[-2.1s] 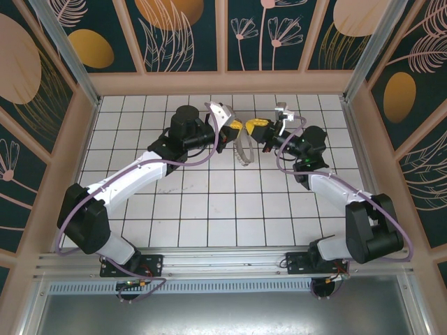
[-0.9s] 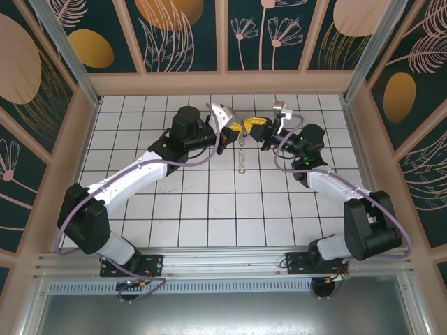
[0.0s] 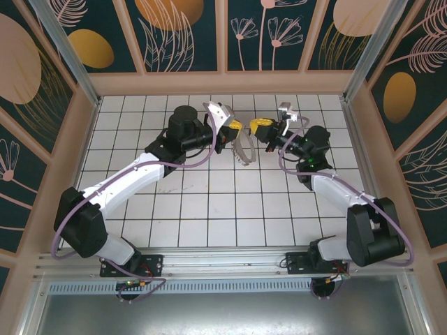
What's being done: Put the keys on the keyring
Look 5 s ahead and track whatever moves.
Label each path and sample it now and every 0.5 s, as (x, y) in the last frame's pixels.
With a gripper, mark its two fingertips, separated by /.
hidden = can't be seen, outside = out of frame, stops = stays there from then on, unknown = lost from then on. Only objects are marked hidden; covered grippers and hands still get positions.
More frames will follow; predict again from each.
robot's left gripper: (240, 126)/(240, 126) (241, 126)/(241, 127) (241, 127)/(241, 127) (241, 127)/(241, 127) (240, 126)/(240, 126) (240, 126)/(240, 126) (241, 123)/(241, 123) (241, 117)/(242, 117) (243, 115)/(243, 115) (243, 118)/(243, 118) (244, 119)/(244, 120)

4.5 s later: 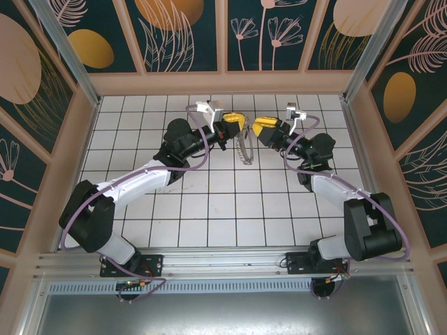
robot's left gripper: (243, 118)/(243, 118) (244, 119)/(244, 120) (245, 120)/(245, 120) (244, 120)/(244, 120) (244, 119)/(244, 119) (243, 118)/(243, 118) (225, 107)/(233, 113) (234, 113)/(240, 117) (239, 115)/(241, 115) (238, 119)/(240, 119) (238, 120)/(240, 120)
robot's right gripper: (254, 124)/(256, 120) (254, 119)/(255, 115) (250, 119)/(250, 116) (249, 117)/(249, 117) (248, 122)/(248, 120) (248, 121)/(248, 121) (253, 122)/(253, 122) (252, 120)/(252, 120) (254, 117)/(254, 117) (252, 118)/(252, 118) (244, 122)/(244, 122)

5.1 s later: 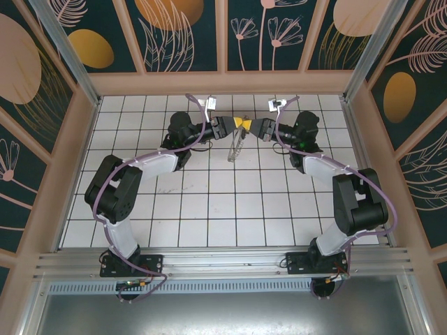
robot's right gripper: (244, 123)/(244, 123) (243, 124)/(244, 124) (243, 124)/(244, 124) (243, 124)/(243, 124) (256, 122)/(259, 122) (247, 129)/(253, 128) (241, 134)/(248, 132) (238, 130)/(243, 128) (236, 131)/(236, 131) (233, 133)/(233, 133) (244, 134)/(249, 132)

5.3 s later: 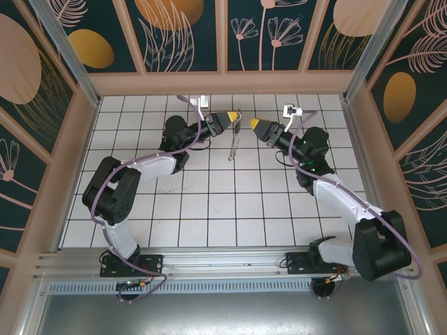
robot's right gripper: (252, 120)/(255, 120) (247, 112)/(248, 113) (242, 112)/(243, 113) (239, 112)/(240, 113) (238, 112)/(238, 113) (251, 108)/(252, 109) (246, 114)/(247, 115) (240, 117)/(241, 118) stops

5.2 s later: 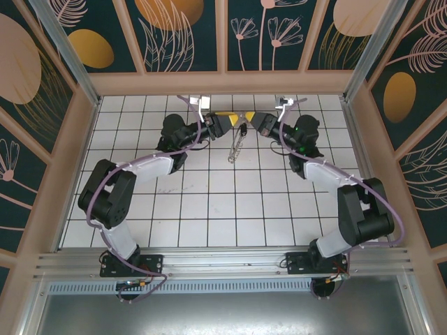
robot's left gripper: (234, 115)/(236, 117) (231, 102)/(236, 105) (232, 110)/(235, 112) (233, 114)/(236, 116) (234, 116)/(237, 117) (236, 113)/(237, 114) (236, 113)/(236, 114) (236, 114)/(236, 114) (235, 115)/(236, 115) (236, 116)/(236, 116) (238, 118)/(238, 118)
robot's right gripper: (247, 114)/(247, 114) (249, 110)/(249, 110) (244, 114)/(244, 114) (242, 111)/(242, 111) (240, 111)/(240, 111) (239, 112)/(239, 112) (239, 112)/(239, 112) (239, 112)/(239, 112) (239, 113)/(239, 113) (239, 113)/(239, 113) (239, 107)/(240, 108)

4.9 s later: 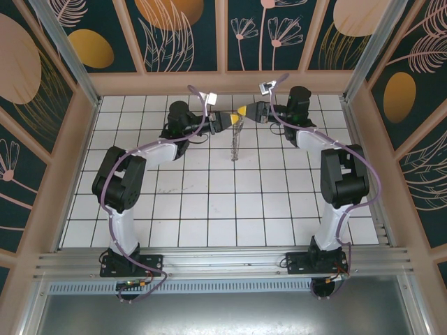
robot's right gripper: (238, 110)/(239, 110) (260, 108)/(261, 109) (253, 123)/(256, 123) (239, 125)/(243, 124) (240, 127)/(240, 127) (249, 124)/(252, 124) (245, 119)/(246, 120) (245, 121)/(246, 121) (253, 106)/(255, 108) (245, 107)/(246, 108) (244, 107)/(245, 109)

